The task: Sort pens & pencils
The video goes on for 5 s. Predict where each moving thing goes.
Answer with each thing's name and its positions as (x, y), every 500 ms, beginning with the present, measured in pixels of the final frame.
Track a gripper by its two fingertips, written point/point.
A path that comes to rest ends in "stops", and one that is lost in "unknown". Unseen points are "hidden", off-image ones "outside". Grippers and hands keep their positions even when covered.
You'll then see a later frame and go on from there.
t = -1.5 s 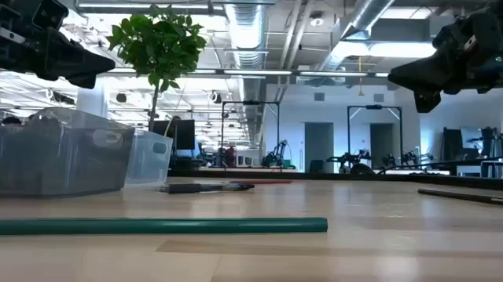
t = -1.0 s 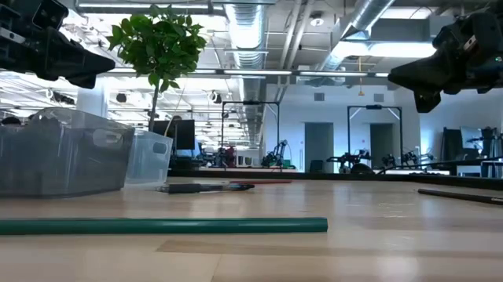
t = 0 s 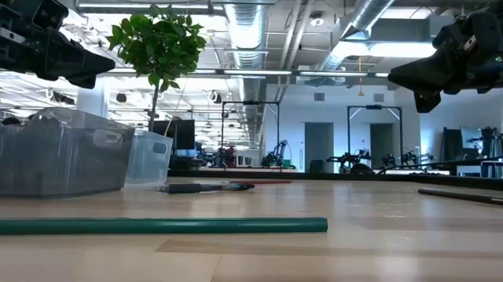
robot's right gripper: (393, 72)/(389, 77) (393, 72)/(389, 77) (393, 72)/(389, 77) (392, 71)/(389, 78) (388, 74)/(386, 82) (393, 50)/(382, 63) (331, 64)/(322, 72) (267, 98)/(259, 100) (238, 137)/(231, 134) (242, 170)/(234, 164) (243, 181)/(236, 174)

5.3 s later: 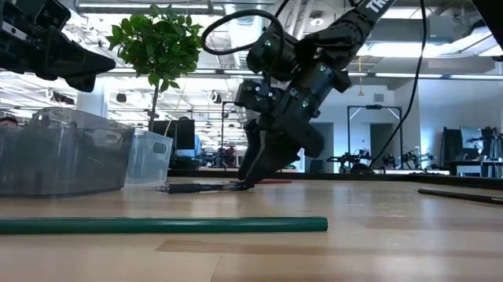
black pen: (205, 188) (205, 188) (204, 186) (203, 186) (201, 186) (200, 185) (201, 185) (201, 184) (195, 180) (190, 177) (187, 177)
robot's right gripper: (247, 183)/(239, 177) (245, 196)/(238, 189) (247, 196)/(245, 194) (242, 192)/(240, 191) (233, 177)/(233, 176) (238, 180)/(238, 179) (239, 180)/(238, 179) (242, 202)/(240, 199) (240, 201)/(239, 200) stops

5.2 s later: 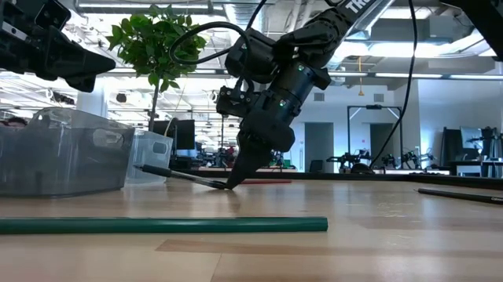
black pen: (186, 176) (186, 176) (184, 176) (184, 176) (184, 176) (184, 176) (184, 176) (184, 176) (184, 176) (184, 176) (181, 164)
gray translucent bin: (61, 155) (61, 155) (61, 155) (61, 155) (61, 155) (57, 154) (49, 153) (33, 151) stops
clear plastic bin: (127, 157) (127, 157) (127, 157) (127, 157) (127, 157) (125, 157) (120, 157) (113, 157) stops
robot's left gripper: (113, 68)/(113, 68) (118, 79)/(118, 79) (140, 89)/(137, 87) (167, 103)/(160, 102) (173, 141)/(165, 143) (169, 160)/(161, 164) (162, 167)/(154, 171) (154, 171)/(147, 175) (149, 176)/(146, 177) (149, 176)/(147, 176) (156, 170)/(155, 170)
robot's right gripper: (237, 199)/(237, 199) (238, 199)/(238, 199) (236, 199)/(236, 199) (236, 199)/(236, 199) (236, 199)/(236, 198) (235, 199)/(235, 198) (235, 199)/(235, 198) (235, 198)/(235, 198) (235, 198)/(235, 198) (233, 198)/(233, 197) (231, 151)/(231, 151)

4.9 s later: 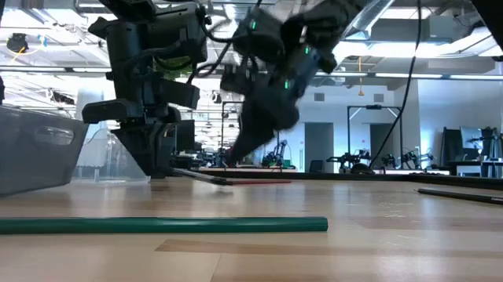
black pen: (184, 173) (169, 126) (111, 89) (35, 78) (26, 101) (44, 136) (44, 167) (43, 179) stops
gray translucent bin: (33, 150) (34, 150) (34, 150) (34, 150) (41, 151) (50, 152) stops
robot's left gripper: (152, 174)/(151, 175) (154, 127)/(153, 128) (89, 83)/(88, 83) outside outside outside (1, 109)/outside outside (4, 86)/outside outside outside
robot's right gripper: (228, 160)/(228, 159) (254, 145)/(253, 145) (257, 153)/(256, 153) (256, 160)/(255, 160) (253, 159)/(253, 159) (253, 159)/(253, 159) (253, 159)/(253, 159) (248, 156)/(248, 156) (242, 151)/(243, 152) stops

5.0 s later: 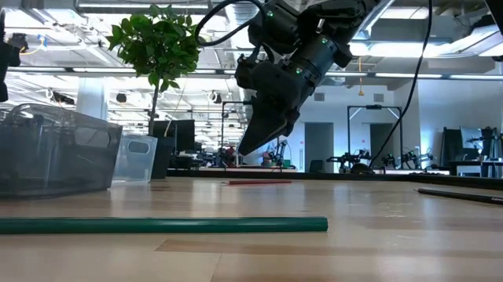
dark pen: hidden hidden hidden hidden hidden (17, 73) (21, 112) (26, 162) (30, 177) (31, 183) (31, 183)
robot's left gripper: outside outside outside outside outside (23, 70)/(20, 70) (37, 118)/(34, 119) (14, 156)/(10, 157) (26, 151)/(12, 157) outside outside

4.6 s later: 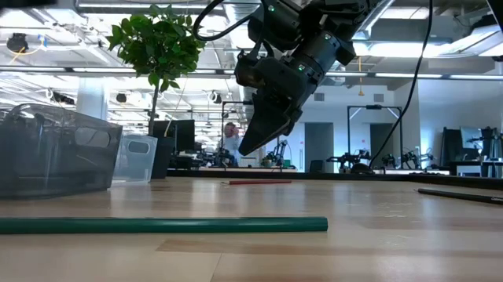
robot's right gripper: (241, 151)/(242, 152) (241, 151)/(242, 152) (236, 147)/(237, 148) (234, 145)/(235, 146) (232, 143)/(233, 145) (229, 140)/(230, 142) (228, 139)/(229, 141) stops

